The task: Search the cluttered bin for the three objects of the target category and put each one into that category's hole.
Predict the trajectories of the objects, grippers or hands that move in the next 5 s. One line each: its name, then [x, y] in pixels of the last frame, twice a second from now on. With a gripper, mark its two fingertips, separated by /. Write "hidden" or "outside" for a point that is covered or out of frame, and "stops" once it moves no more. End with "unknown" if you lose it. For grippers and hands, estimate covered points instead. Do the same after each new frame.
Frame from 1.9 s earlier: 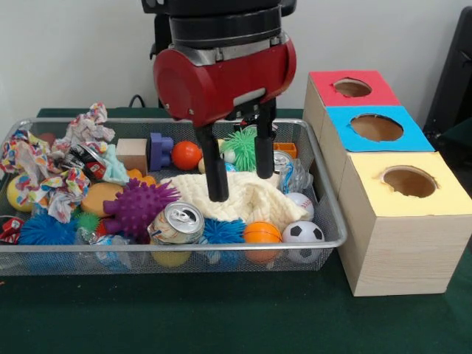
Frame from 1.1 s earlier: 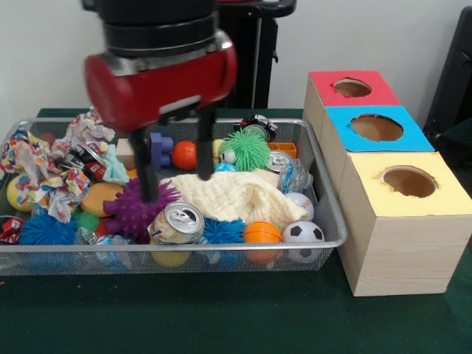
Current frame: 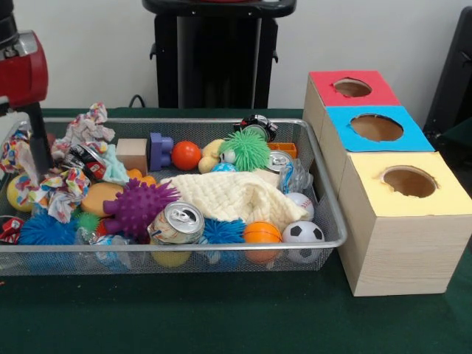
gripper: [37, 182]/outside [17, 148]/outside [20, 122]/outside [30, 118]/outside [41, 128]/outside [53, 146]/[12, 156] [61, 167]/[22, 178] [76, 174]/[40, 186] [92, 189]/[58, 202] [102, 213]/[71, 225] [108, 221]/[80, 234]

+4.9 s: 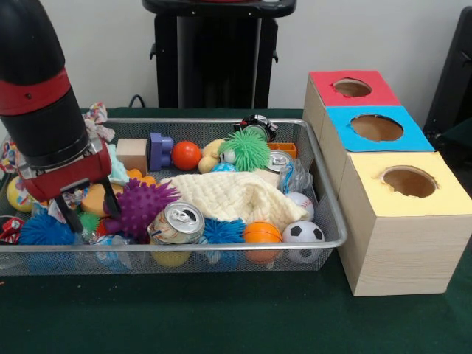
purple spiky toy: [142, 208] [142, 207] [141, 205] [140, 204] [146, 202] [160, 192] [149, 198] [141, 205] stops
crushed clear plastic bottle: [111, 250] [107, 248] [104, 244] [101, 241] [108, 243] [112, 248] stops
gripper: [108, 221]/[80, 234] [107, 224]/[80, 237] [98, 225]/[71, 237] [98, 230]/[71, 242] [104, 228]/[76, 238] [139, 206]/[112, 214] [183, 146]/[154, 149] [175, 101]/[145, 101] [97, 129]/[64, 129] [52, 201]/[18, 202] [71, 240]/[40, 243]

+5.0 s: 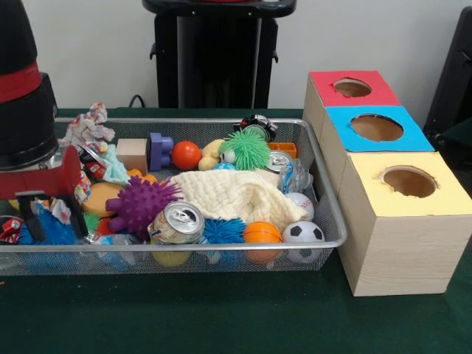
purple spiky toy: [143, 206] [143, 206] [143, 206] [145, 204] [155, 195] [151, 194] [147, 196] stops
gripper: [73, 242]/[42, 246] [71, 244]/[42, 248] [75, 243]/[45, 246] [130, 220]/[101, 224] [162, 198]/[135, 200] [166, 163]/[139, 163] [153, 127]/[126, 125] [137, 136]/[109, 134] [99, 160]/[72, 159] [58, 208]/[30, 207] [41, 254]/[11, 257]

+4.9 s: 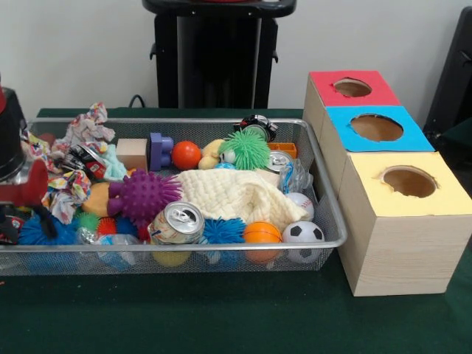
gripper: [42, 239]/[13, 240] [41, 254]/[12, 263] [32, 255]/[6, 271] [19, 254]/outside [19, 252]/outside [15, 255]/outside outside outside [20, 256]/[20, 256] [89, 212]/[89, 212] [94, 170]/[94, 170]

